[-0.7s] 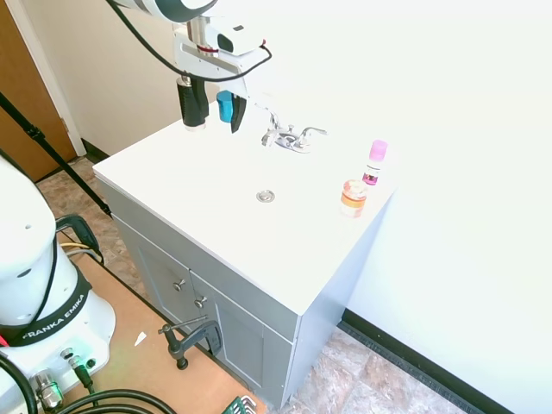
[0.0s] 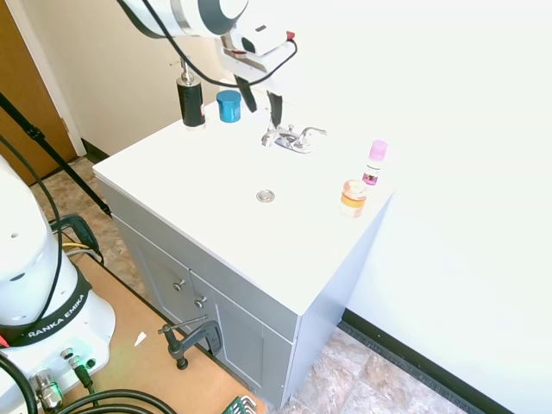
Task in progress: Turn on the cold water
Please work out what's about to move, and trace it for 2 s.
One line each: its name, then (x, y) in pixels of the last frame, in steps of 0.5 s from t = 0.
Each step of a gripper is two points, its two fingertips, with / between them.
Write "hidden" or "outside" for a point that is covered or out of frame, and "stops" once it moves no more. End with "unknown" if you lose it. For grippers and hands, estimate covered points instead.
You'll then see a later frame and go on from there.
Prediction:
gripper: (287, 113)/(267, 101) (329, 112)/(312, 101) (336, 127)/(320, 117) (335, 131)/(319, 120) (326, 135)/(310, 123)

